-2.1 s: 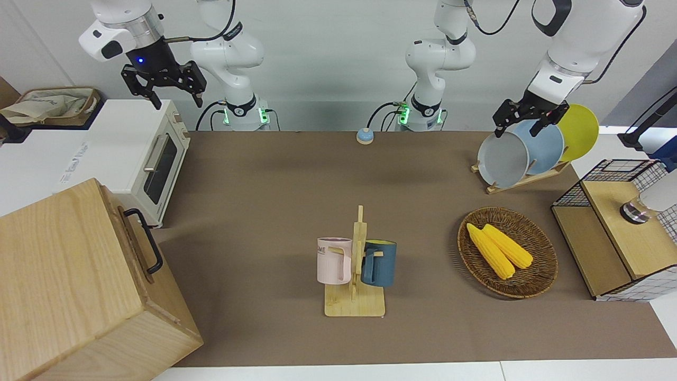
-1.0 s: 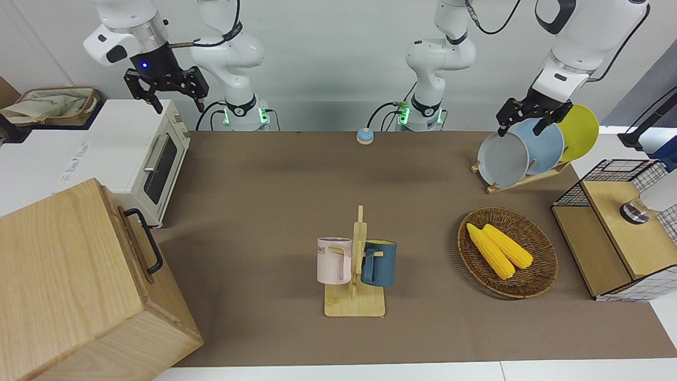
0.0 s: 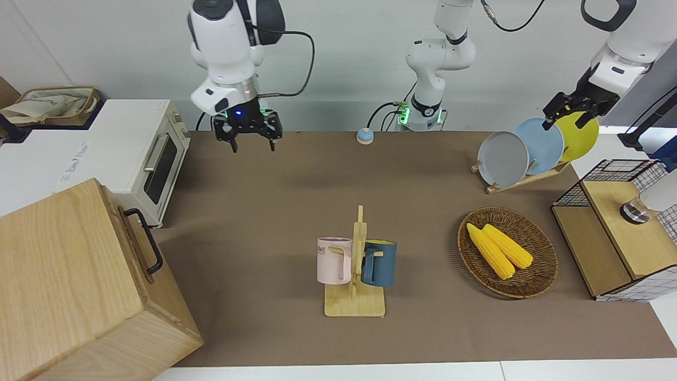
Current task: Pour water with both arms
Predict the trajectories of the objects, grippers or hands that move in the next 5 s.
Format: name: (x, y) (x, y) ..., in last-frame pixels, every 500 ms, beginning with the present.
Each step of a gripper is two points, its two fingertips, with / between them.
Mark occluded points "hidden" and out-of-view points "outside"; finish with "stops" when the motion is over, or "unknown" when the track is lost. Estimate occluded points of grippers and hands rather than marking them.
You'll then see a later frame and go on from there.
left gripper: (235, 152)/(273, 150) (264, 183)/(301, 179) (286, 209)/(323, 203) (290, 225)/(327, 218) (296, 242)/(331, 233) (299, 249)/(329, 239) (306, 251)/(324, 243) (311, 252)/(320, 245) (312, 253)/(318, 246) (310, 254)/(314, 248) (305, 256)/(309, 249)
right gripper: (546, 129)/(579, 127) (583, 127)/(613, 128) (615, 130)/(641, 131) (633, 150)/(655, 144) (645, 175)/(663, 164) (643, 192)/(659, 177) (642, 200)/(656, 185) (644, 204)/(654, 188) (647, 205)/(654, 190) (648, 205)/(654, 190) (653, 204)/(657, 189)

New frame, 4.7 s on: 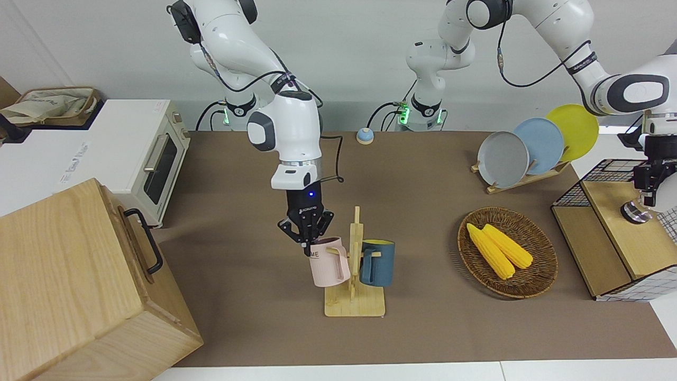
pink mug: (329, 261) (326, 262) (326, 262) (304, 266) (286, 267) (282, 244) (282, 214) (314, 198) (334, 193) (379, 193) (398, 197)
white and silver bottle: (657, 197) (663, 195) (665, 194) (671, 185) (673, 175) (661, 163) (645, 150) (629, 148) (612, 147) (544, 144) (501, 151)
left gripper: (307, 255)/(311, 249) (304, 256)/(308, 250) (304, 256)/(308, 250) (282, 259)/(285, 252) (264, 259)/(267, 253) (262, 237)/(266, 231) (264, 206)/(269, 201) (297, 192)/(302, 187) (318, 186)/(323, 182) (366, 186)/(372, 183) (385, 189)/(392, 186)
right gripper: (648, 205)/(654, 190) (656, 202)/(661, 188) (659, 200)/(664, 186) (669, 191)/(673, 177) (672, 182)/(675, 168) (655, 173)/(660, 159) (633, 163)/(640, 148) (610, 164)/(619, 148) (591, 162)/(602, 147) (526, 158)/(539, 144) (485, 163)/(499, 149)

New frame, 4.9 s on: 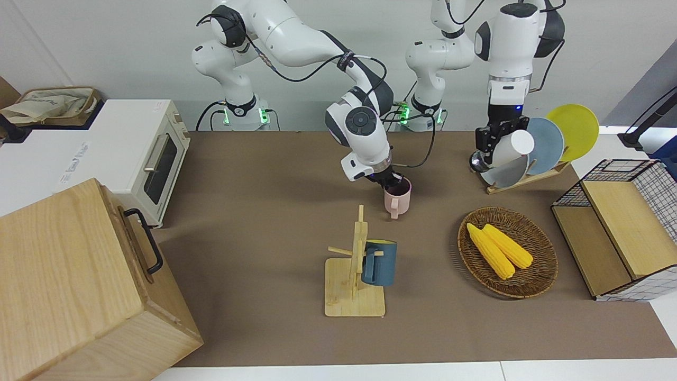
white and silver bottle: (504, 150) (488, 155) (472, 159) (470, 160) (426, 158) (416, 156) (411, 164) stops
left gripper: (386, 189)/(391, 186) (379, 185)/(397, 186) (371, 181)/(402, 186) (367, 179)/(400, 185) (238, 179)/(275, 183) (185, 161)/(226, 163) (147, 121)/(189, 122) (153, 121)/(195, 121) (177, 121)/(219, 119) stops
right gripper: (488, 162)/(501, 148) (471, 166)/(487, 153) (455, 171)/(472, 158) (453, 171)/(470, 159) (409, 168)/(432, 160) (399, 164)/(424, 158) (398, 169)/(422, 165) (398, 170)/(422, 166) (398, 164)/(421, 160) stops

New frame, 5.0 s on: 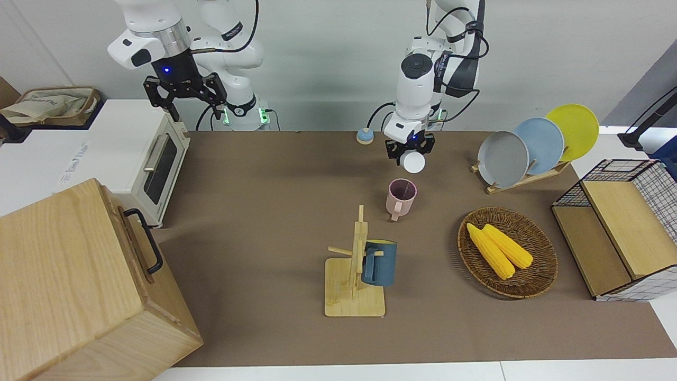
white and silver bottle: (410, 161) (410, 161) (411, 163) (423, 166) (465, 174) (507, 182) (555, 172) (604, 161) (630, 161) (655, 161) (671, 165)
right gripper: (398, 164)/(421, 160) (398, 164)/(421, 160) (396, 169)/(420, 163) (408, 172)/(430, 165) (450, 182)/(466, 171) (491, 192)/(502, 177) (537, 185)/(548, 169) (584, 176)/(594, 160) (617, 174)/(624, 159) (648, 173)/(653, 158) (670, 174)/(673, 161)

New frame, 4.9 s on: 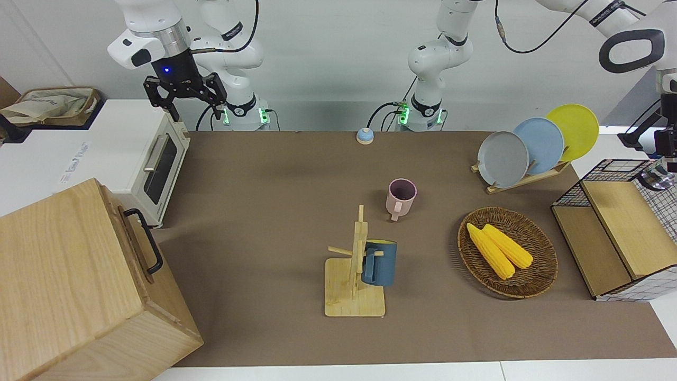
white and silver bottle: (673, 162) (668, 173) (663, 184) (658, 195) stops
right gripper: (672, 171)/(675, 158) (664, 183)/(668, 169) (657, 194)/(662, 179) (650, 204)/(656, 190) (650, 206)/(655, 190) (647, 204)/(656, 188) (648, 199)/(661, 181) (647, 191)/(663, 173) (640, 181)/(663, 166) (625, 161)/(654, 153) (588, 148)/(619, 140)

